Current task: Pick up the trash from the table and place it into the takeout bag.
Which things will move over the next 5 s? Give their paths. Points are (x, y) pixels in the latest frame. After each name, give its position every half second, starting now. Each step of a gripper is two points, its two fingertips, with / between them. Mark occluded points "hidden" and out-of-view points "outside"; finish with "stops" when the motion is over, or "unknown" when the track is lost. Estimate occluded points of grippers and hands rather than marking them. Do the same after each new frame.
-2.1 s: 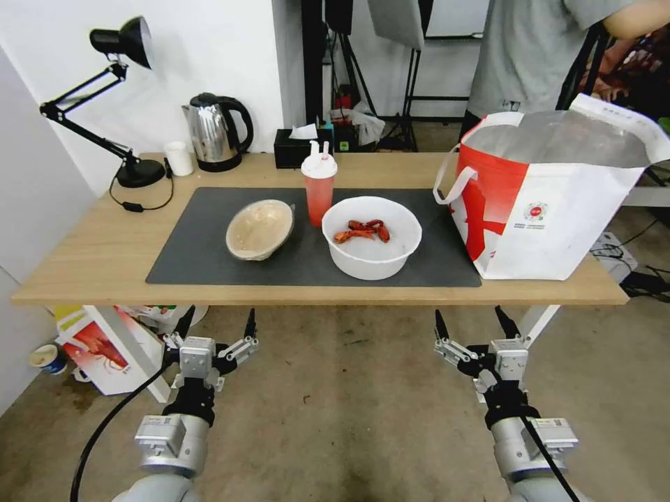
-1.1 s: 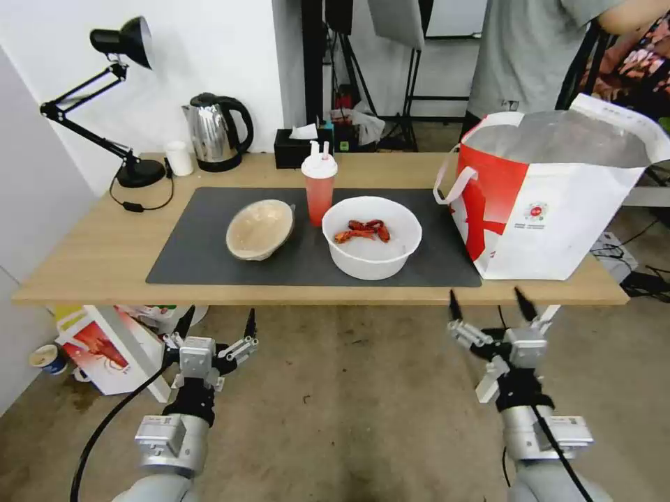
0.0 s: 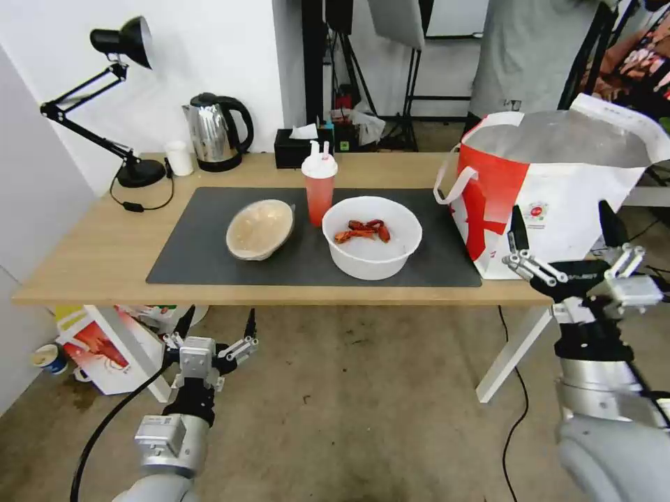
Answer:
robot's right gripper: (598, 200)/(515, 206) (569, 181)/(490, 195) (481, 173)/(422, 206) (452, 176)/(404, 218) (439, 231)/(412, 278) (435, 241)/(414, 288) (414, 248)/(397, 293) (346, 219)/(329, 264) (321, 211)/(302, 256) (367, 192)/(352, 233) (395, 204)/(381, 246)

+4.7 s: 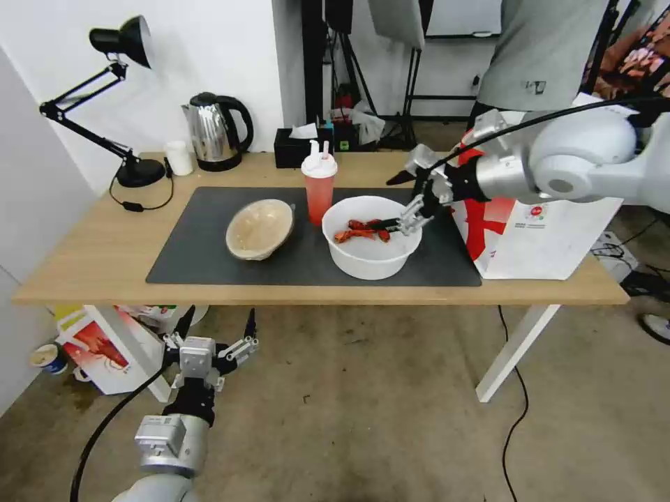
robot's right gripper: (388, 186)/(373, 227) (394, 213)/(381, 254) (386, 229)/(375, 269) (388, 228)/(378, 267) (387, 234)/(378, 271) (382, 241)/(374, 277) (379, 237)/(370, 271) (377, 237)/(368, 271) (374, 247)/(366, 280) (370, 250)/(361, 282) (366, 249)/(360, 270)

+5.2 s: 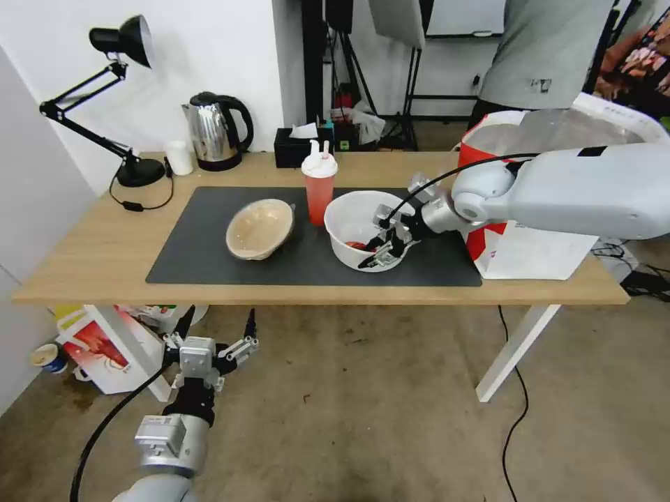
white plastic bowl with crayfish shells: (372, 230) (379, 229) (384, 228) (386, 215) (373, 187) (377, 164) (395, 131) (418, 108) (438, 84) (471, 73) (512, 80)
robot's right gripper: (365, 251)/(361, 266) (372, 252)/(372, 252) (376, 255)/(376, 255) (377, 231)/(377, 231) (361, 200)/(361, 200) (367, 174)/(367, 175) (384, 144)/(384, 144) (412, 116)/(412, 116) (431, 95)/(431, 95) (466, 81)/(466, 81) (504, 94)/(504, 94)

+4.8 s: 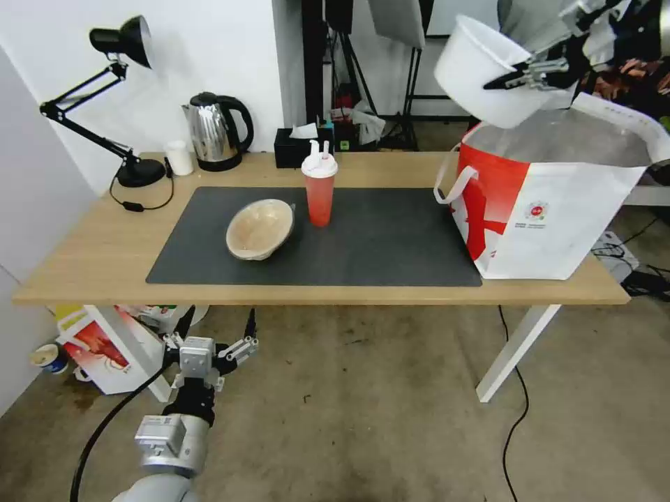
white plastic bowl with crayfish shells: (498, 73) (533, 90) (555, 105) (546, 136) hidden hidden hidden hidden hidden hidden hidden
robot's right gripper: (487, 84)/(487, 85) (523, 102)/(523, 102) (543, 117)/(543, 118) (536, 129)/(534, 134) (543, 116)/(532, 144) (537, 85)/(507, 125) (514, 58)/(471, 88) (566, 58)/(500, 81) (581, 122)/(514, 135) (539, 191)/(478, 201) (525, 232)/(462, 240)

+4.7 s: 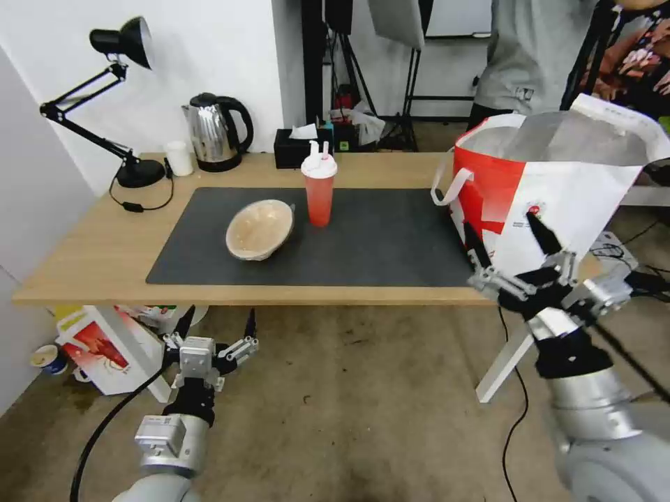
robot's right gripper: (529, 211)/(469, 221) (535, 243)/(469, 246) (526, 264)/(459, 265) (491, 290)/(428, 293) (480, 302)/(419, 306) (481, 300)/(420, 304) (479, 268)/(420, 279) (485, 206)/(433, 227) (461, 200)/(417, 224) (424, 195)/(385, 211) (399, 184)/(362, 197)

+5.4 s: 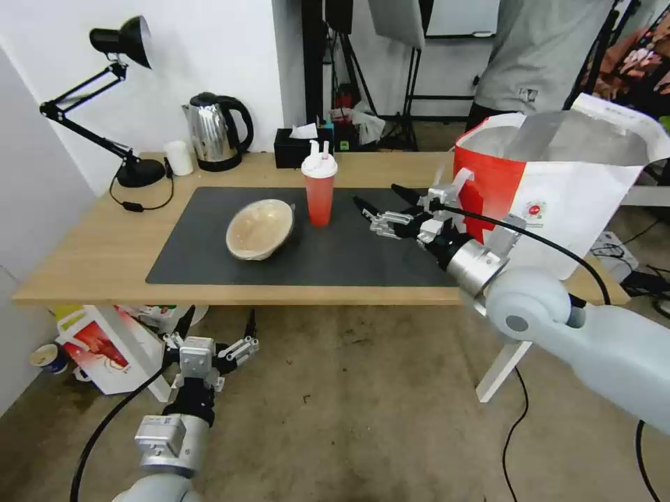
robot's right gripper: (392, 186)/(355, 198) (367, 198)/(332, 208) (362, 195)/(327, 205) (359, 191)/(324, 201) (355, 189)/(321, 199) (342, 185)/(309, 196) stops

